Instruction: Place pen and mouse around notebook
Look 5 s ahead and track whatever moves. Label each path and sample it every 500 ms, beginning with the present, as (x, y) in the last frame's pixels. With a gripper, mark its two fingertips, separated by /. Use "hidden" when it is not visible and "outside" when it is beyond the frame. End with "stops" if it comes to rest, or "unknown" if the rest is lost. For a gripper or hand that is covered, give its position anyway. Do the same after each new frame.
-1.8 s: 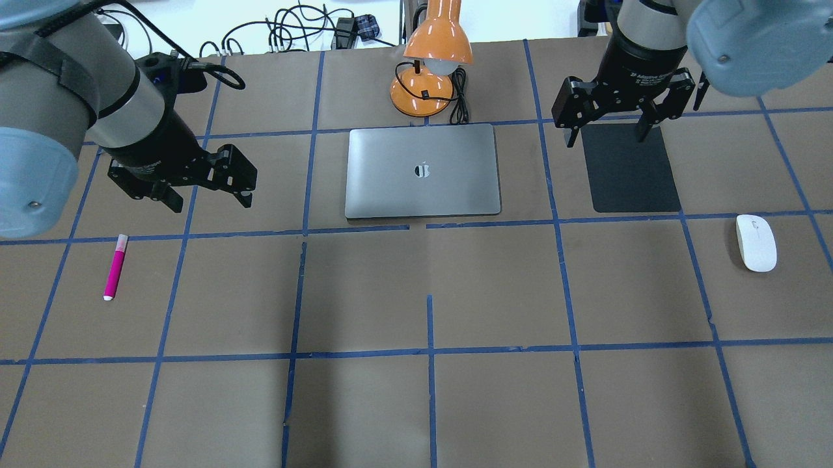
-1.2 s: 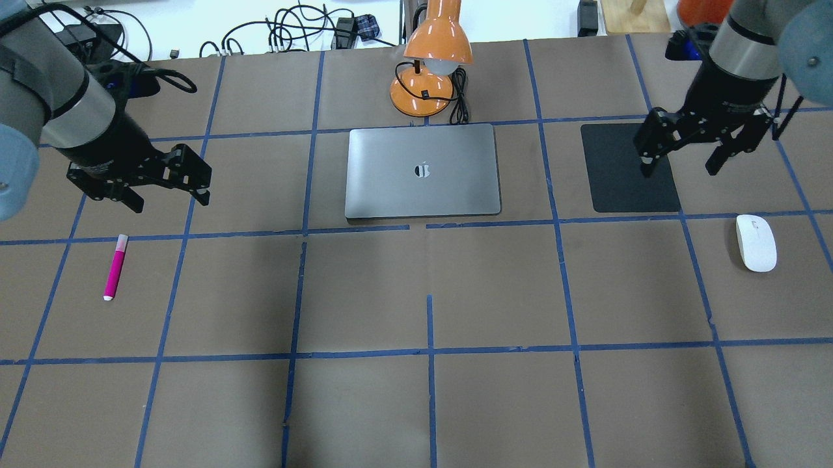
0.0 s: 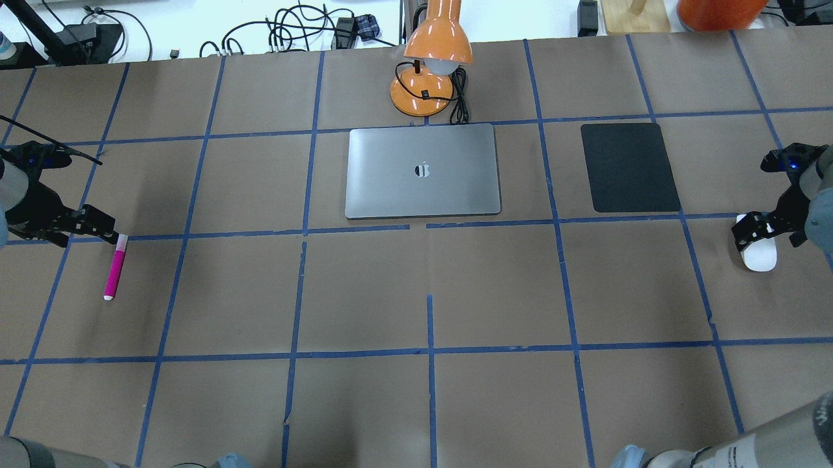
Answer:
pink pen: (116, 268) (116, 268) (116, 268) (116, 268) (116, 268) (115, 268) (112, 269) (102, 259) (127, 229) (156, 215) (261, 209)
white computer mouse: (756, 242) (756, 242) (757, 241) (764, 235) (758, 177) (683, 153) (640, 150) (634, 155) (629, 161) stops
robot's left gripper: (69, 243)/(115, 241) (79, 249)/(122, 247) (88, 254)/(129, 250) (98, 260)/(128, 255) (102, 260)/(126, 256) (108, 262)/(127, 258) (110, 263)/(118, 262) (97, 245)/(106, 244) (124, 225)/(132, 223) (178, 204)/(187, 201) (259, 197)/(266, 192)
robot's right gripper: (741, 246)/(792, 242) (737, 250)/(787, 246) (739, 247)/(784, 243) (749, 242)/(781, 238) (743, 186)/(777, 181) (655, 143)/(685, 140) (620, 157)/(648, 157) (616, 160)/(645, 161) (613, 148)/(656, 149) (598, 120)/(650, 115) (608, 117)/(676, 111)

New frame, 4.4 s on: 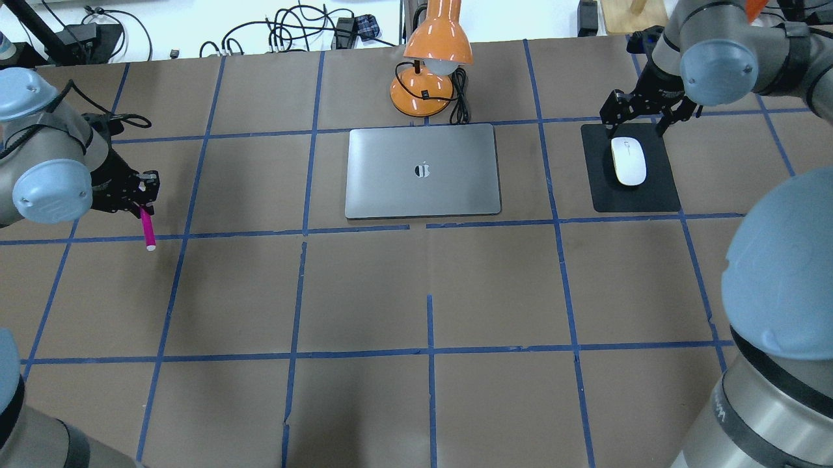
pink pen: (146, 216) (250, 209) (344, 218) (390, 240) (412, 251) (424, 251) (429, 255) stops
robot's left gripper: (172, 206)/(180, 202) (250, 197)/(257, 191) (334, 216)/(339, 209) (386, 245)/(389, 238) (404, 256)/(406, 248) (415, 256)/(416, 248) (418, 259)/(420, 250) (408, 269)/(419, 232) (361, 245)/(394, 212) (291, 214)/(338, 197) (222, 196)/(278, 187)
robot's right gripper: (600, 121)/(650, 117) (609, 117)/(676, 111) (571, 126)/(639, 119) (565, 124)/(631, 116) (577, 128)/(643, 122) stops

